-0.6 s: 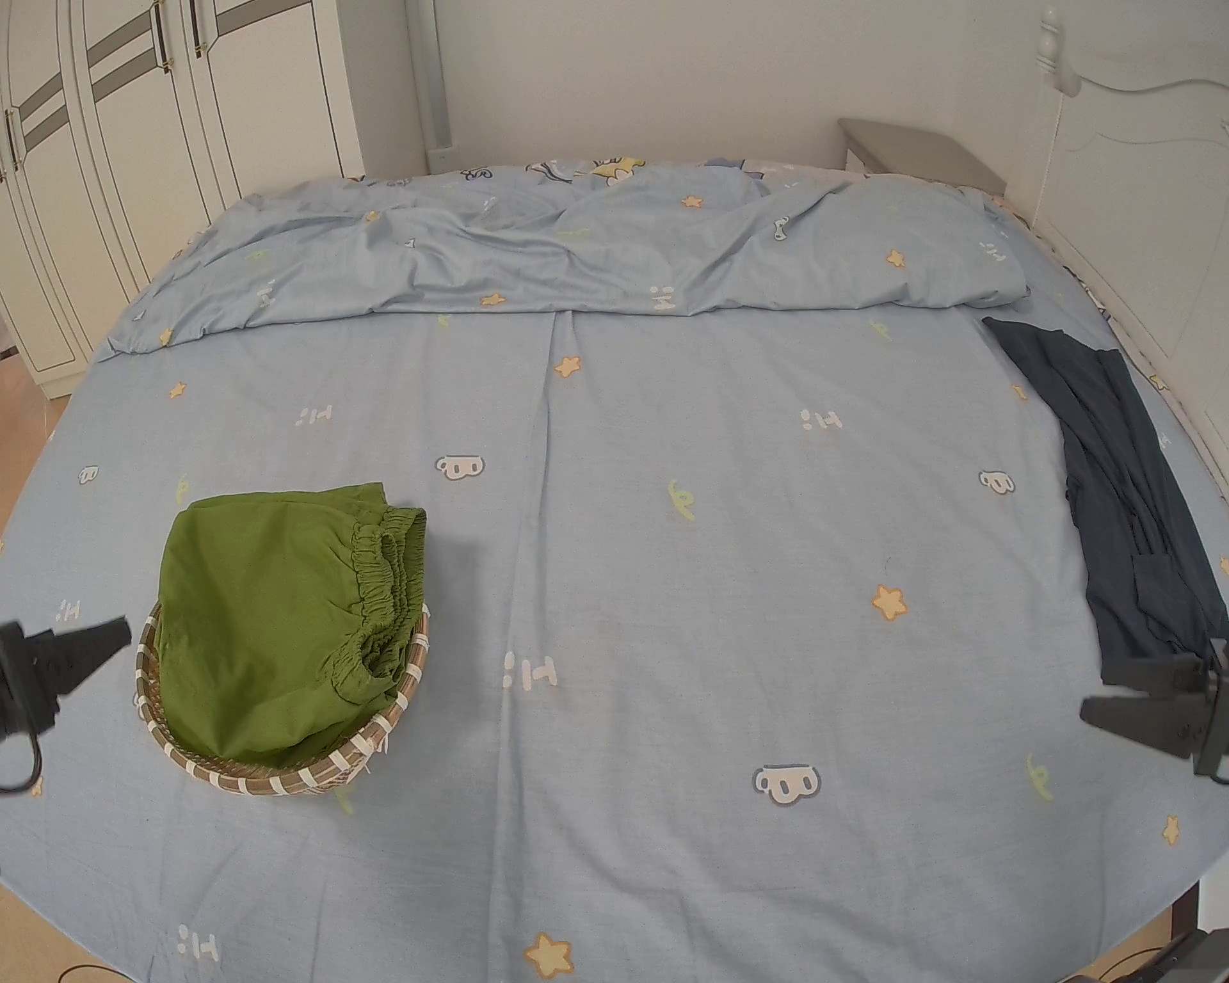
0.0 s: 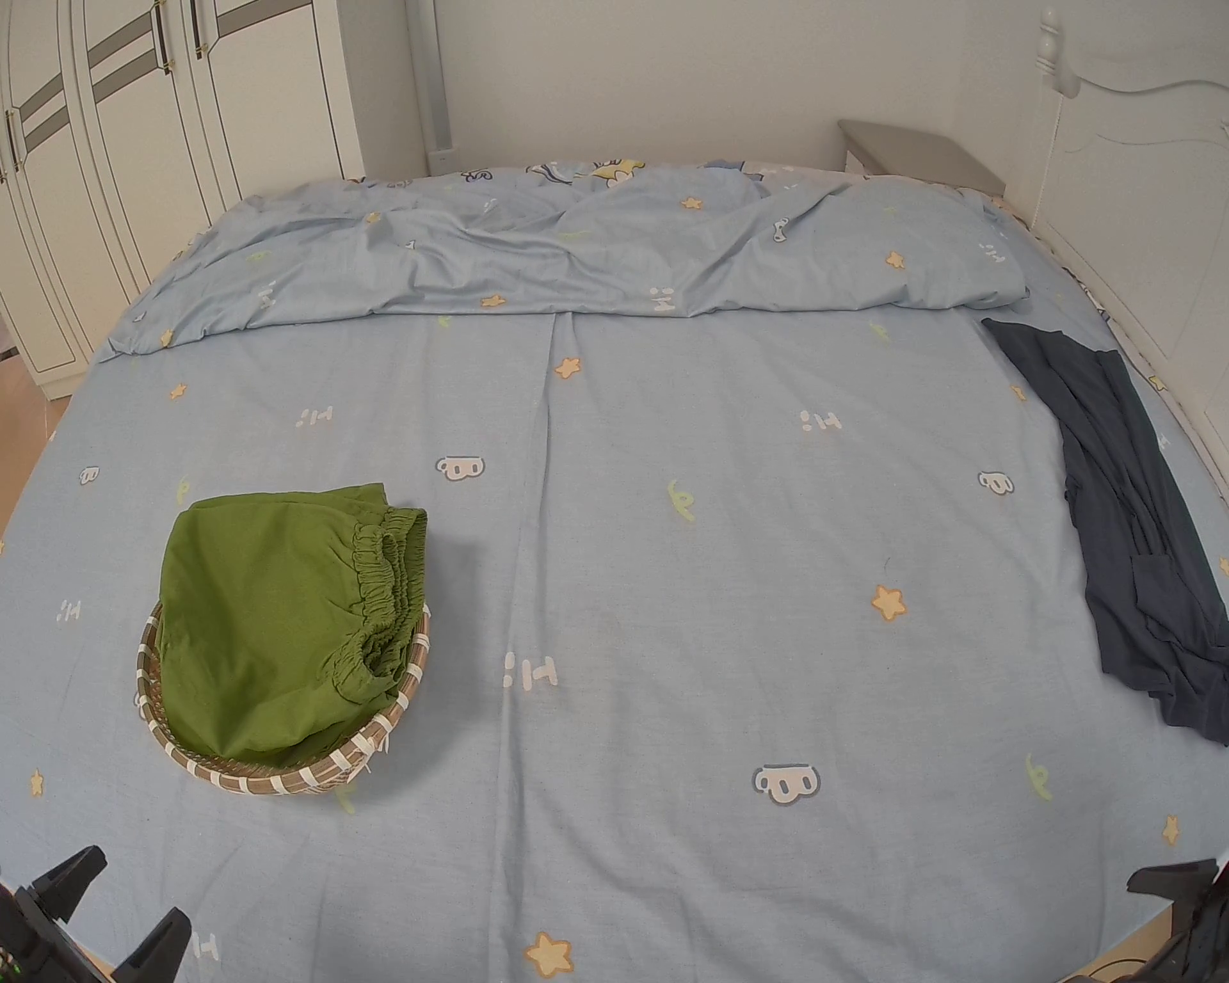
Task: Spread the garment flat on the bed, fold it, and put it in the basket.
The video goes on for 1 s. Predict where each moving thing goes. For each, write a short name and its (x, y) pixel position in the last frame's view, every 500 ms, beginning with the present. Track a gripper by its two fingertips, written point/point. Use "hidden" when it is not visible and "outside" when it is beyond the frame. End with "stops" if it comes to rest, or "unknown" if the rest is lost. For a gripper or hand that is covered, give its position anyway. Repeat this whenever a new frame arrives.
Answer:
robot's left gripper: (94, 841)/(172, 904) (43, 820)/(124, 858) (53, 823)/(141, 871)
robot's right gripper: outside/(1127, 877) (1110, 907)/(1170, 812) (1162, 815)/(1225, 774)

